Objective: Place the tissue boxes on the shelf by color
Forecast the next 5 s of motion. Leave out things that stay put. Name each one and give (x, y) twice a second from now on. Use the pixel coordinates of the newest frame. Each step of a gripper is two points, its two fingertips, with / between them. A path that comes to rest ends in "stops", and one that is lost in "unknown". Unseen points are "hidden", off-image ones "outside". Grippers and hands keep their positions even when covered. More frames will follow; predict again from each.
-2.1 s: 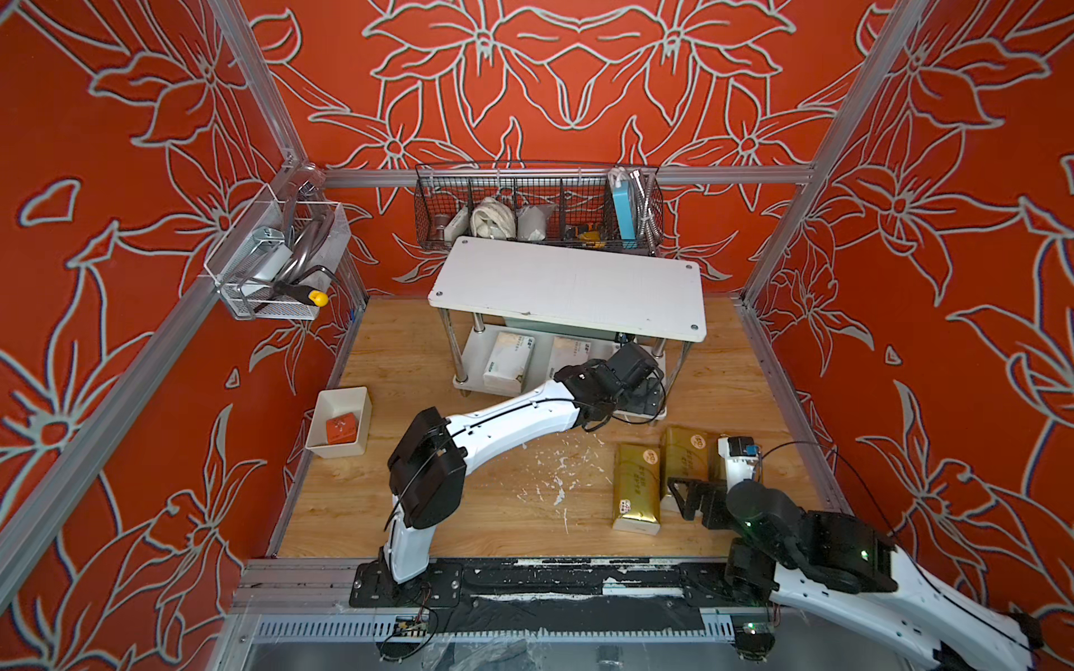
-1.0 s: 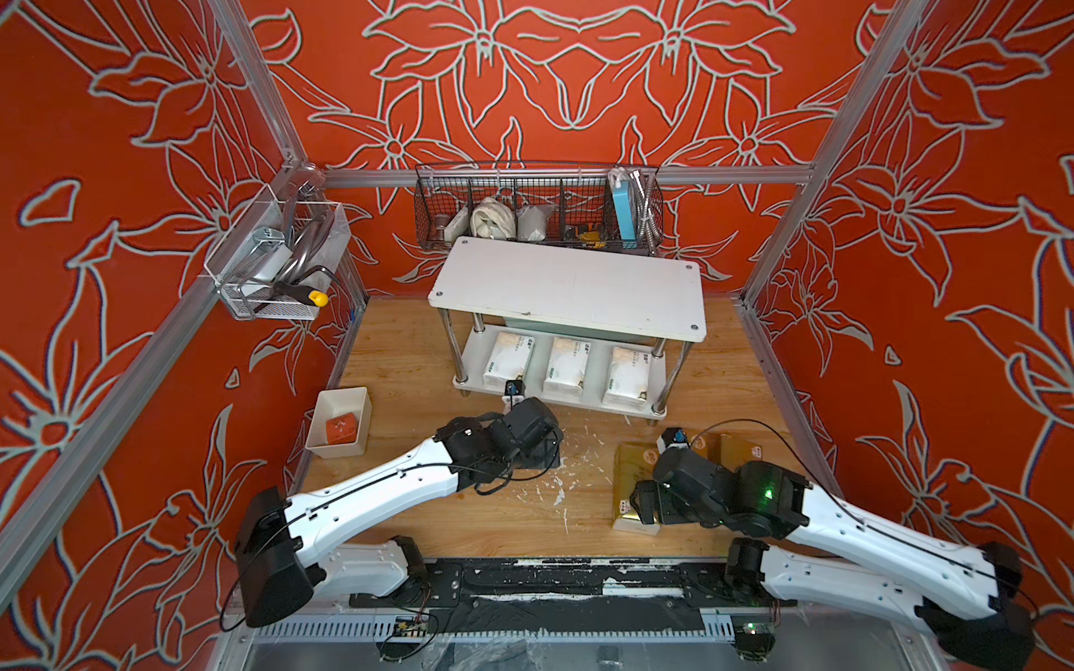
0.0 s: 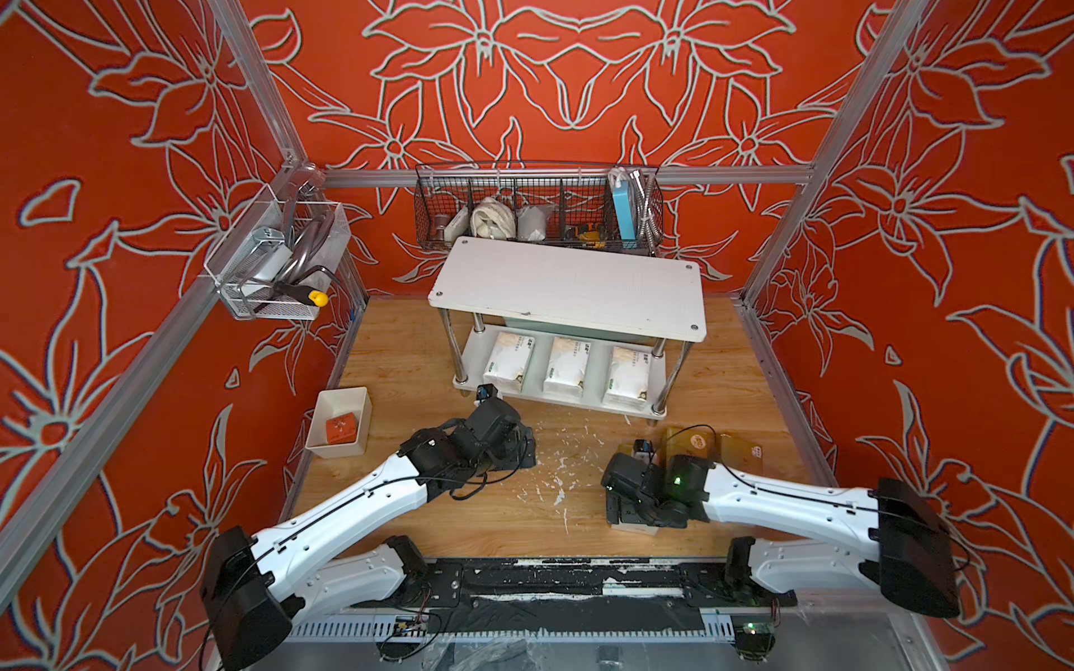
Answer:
gold tissue pack: (636, 488) (635, 487) (624, 478) (634, 403) (651, 309) (665, 273) (653, 267) (648, 277) stops
robot's left gripper: (489, 448)/(533, 444) (486, 449)/(530, 444) (486, 442)/(531, 439) (487, 414)/(532, 410) (490, 408)/(536, 406) (492, 412)/(537, 412) stops
robot's right gripper: (611, 508)/(658, 512) (616, 514)/(651, 516) (614, 509)/(647, 506) (612, 468)/(646, 459) (628, 334)/(668, 331) (644, 308)/(686, 307) (636, 291)/(678, 295) (628, 286)/(676, 292) (623, 294)/(672, 303) (624, 289)/(672, 300) (642, 295)/(691, 307)

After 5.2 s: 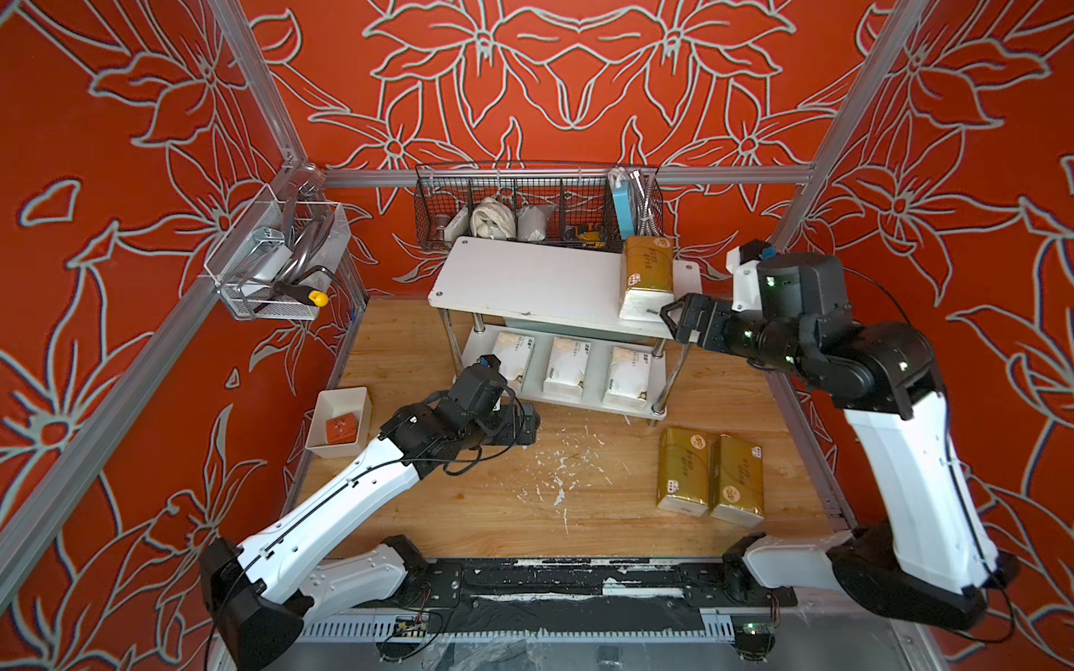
gold tissue pack: (683, 470) (683, 470) (683, 470) (681, 471) (664, 478) (646, 485) (596, 472) (573, 465) (571, 465) (572, 465) hidden
robot's left gripper: (494, 420)/(538, 420) (492, 428)/(536, 428) (491, 432)/(535, 433) (492, 433)/(536, 434) (492, 435)/(535, 436) (491, 434)/(534, 435) (483, 436)/(527, 437) (480, 443)/(524, 442) (507, 466)/(552, 469) (542, 476)/(588, 487) (547, 480)/(591, 493)
robot's right gripper: (665, 312)/(714, 324) (681, 418)/(732, 430) (675, 474)/(725, 487) (660, 478)/(707, 492) (659, 483)/(695, 494) (630, 504)/(665, 508) (569, 486)/(608, 486) (552, 475)/(597, 473) (614, 483)/(659, 486) (653, 496)/(697, 507) (655, 496)/(699, 508)

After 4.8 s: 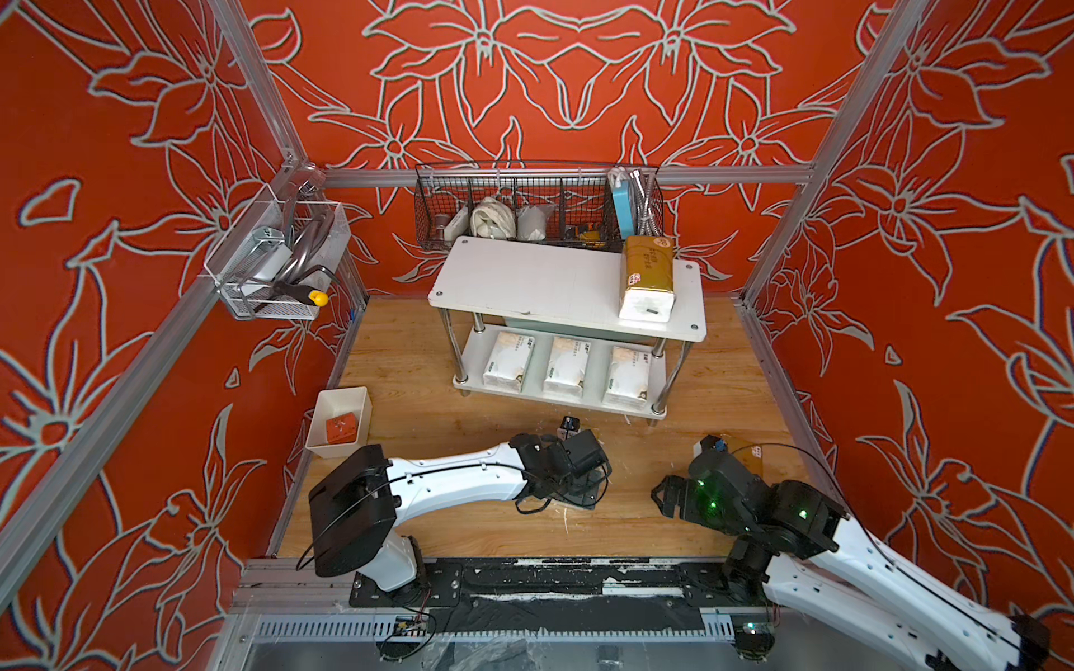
gold tissue pack: hidden hidden hidden (552, 447) (529, 410) (544, 338) (566, 280) (581, 266) stops
robot's left gripper: (546, 478)/(590, 491) (551, 481)/(589, 494) (551, 480)/(583, 490) (520, 472)/(555, 483) (500, 439)/(538, 451) (512, 360)/(553, 369) (543, 290)/(584, 298) (548, 285)/(587, 292) (552, 279)/(591, 286) (548, 280)/(597, 286) (550, 277)/(600, 282)
robot's right gripper: (655, 495)/(699, 508) (654, 496)/(698, 508) (645, 494)/(688, 504) (630, 485)/(670, 494) (616, 474)/(654, 483) (614, 473)/(652, 481) (616, 471)/(654, 480) (620, 475)/(657, 483) (622, 476)/(659, 485) (622, 476)/(660, 485) (628, 462)/(667, 470)

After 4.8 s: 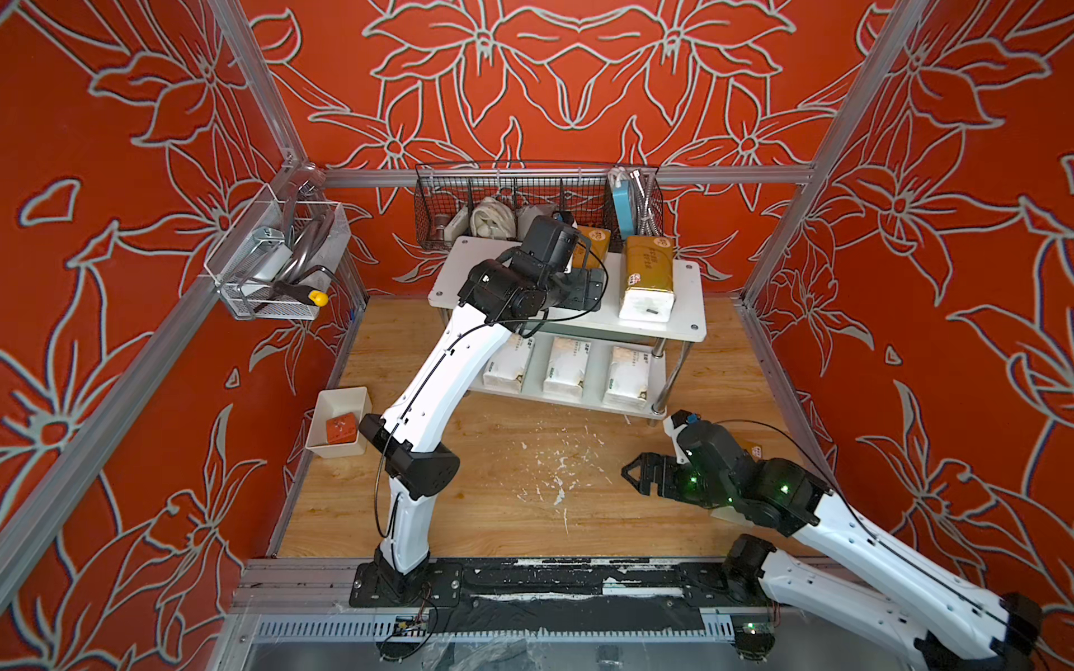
gold tissue pack: (737, 478) (737, 478) (737, 478) (737, 478) (735, 479) (724, 477) (699, 479) (645, 472) (585, 456) (565, 457) (562, 458)
robot's left gripper: (549, 280)/(599, 285) (541, 274)/(593, 278) (511, 325)/(562, 331) (495, 378)/(541, 386) (498, 386)/(544, 393) (500, 391)/(545, 397) (488, 411)/(533, 417) (478, 420)/(524, 421) (472, 418)/(518, 418) (469, 420)/(516, 420) (478, 439)/(522, 432)
robot's right gripper: (626, 472)/(665, 481) (640, 443)/(683, 452) (692, 427)/(742, 448) (721, 446)/(769, 474) (718, 459)/(764, 488) (708, 468)/(745, 494) (690, 468)/(717, 491) (632, 472)/(664, 489) (564, 450)/(598, 464) (536, 432)/(578, 446) (577, 440)/(619, 454)

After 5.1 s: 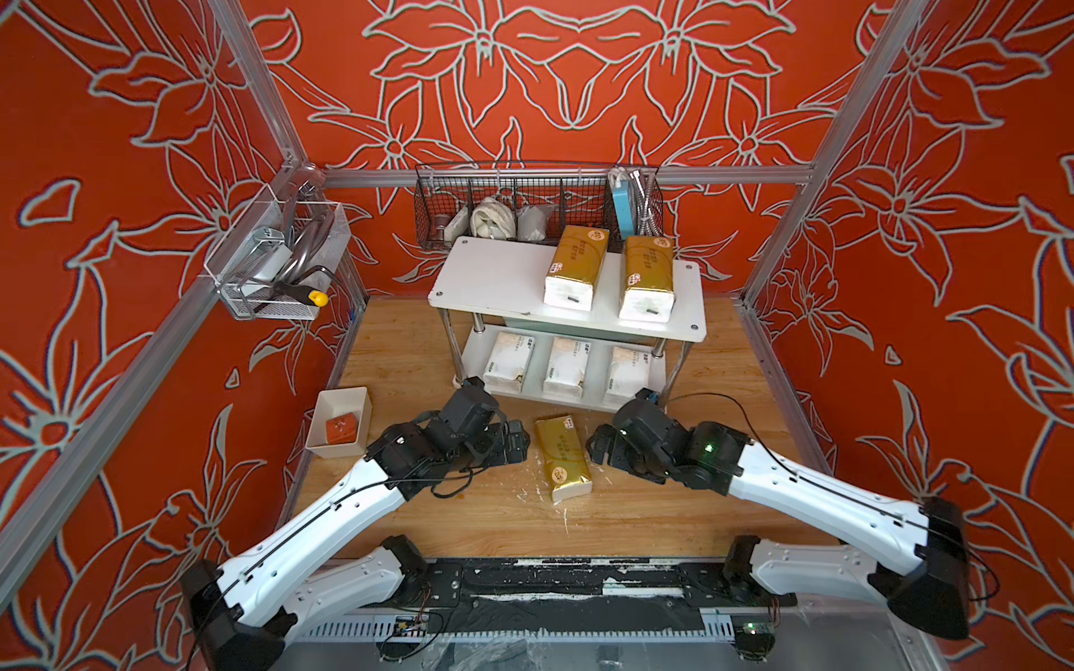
gold tissue pack: (562, 458) (562, 458) (562, 458) (562, 458) (562, 458) (562, 458) (540, 441) (518, 424) (478, 364) (481, 291) (490, 251)
robot's left gripper: (484, 447)/(529, 440) (521, 472)/(566, 464) (550, 472)/(595, 463) (546, 476)/(590, 466) (547, 476)/(589, 468) (550, 474)/(585, 470) (535, 459)/(573, 461) (490, 449)/(532, 458) (447, 385)/(494, 388) (452, 305)/(501, 309) (458, 261)/(504, 265)
robot's right gripper: (590, 445)/(632, 459) (639, 458)/(680, 478) (645, 470)/(686, 489) (649, 471)/(690, 491) (651, 473)/(692, 493) (652, 474)/(693, 494) (643, 464)/(683, 481) (618, 434)/(653, 447) (604, 431)/(636, 443) (585, 445)/(618, 450) (587, 445)/(618, 450)

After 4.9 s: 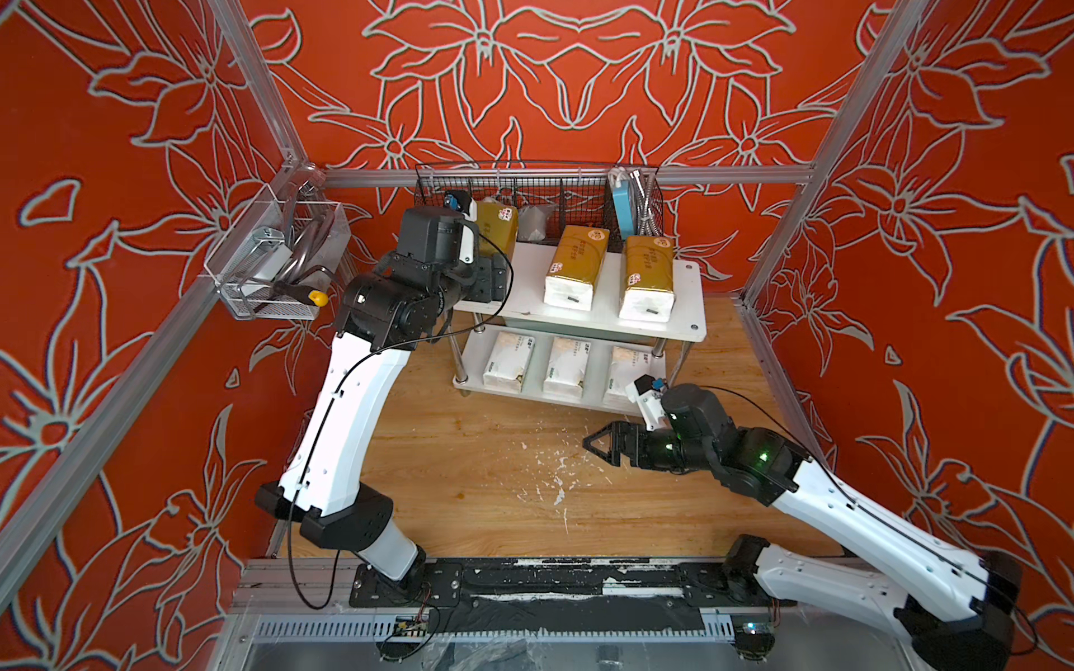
robot's left gripper: (458, 262)/(505, 266) (466, 258)/(508, 261) (471, 254)/(512, 256) (471, 252)/(516, 253) (470, 250)/(517, 251) (458, 247)/(507, 246) (439, 324)/(487, 323) (412, 385)/(461, 382) (396, 386)/(443, 382) (417, 408)/(458, 408) (419, 398)/(457, 397)
robot's right gripper: (586, 445)/(618, 450) (590, 448)/(622, 453) (592, 449)/(624, 454) (593, 449)/(626, 454) (594, 450)/(628, 455) (602, 439)/(639, 442) (659, 403)/(706, 404) (720, 371)/(777, 383) (743, 389)/(794, 406) (706, 396)/(750, 404) (696, 391)/(740, 396)

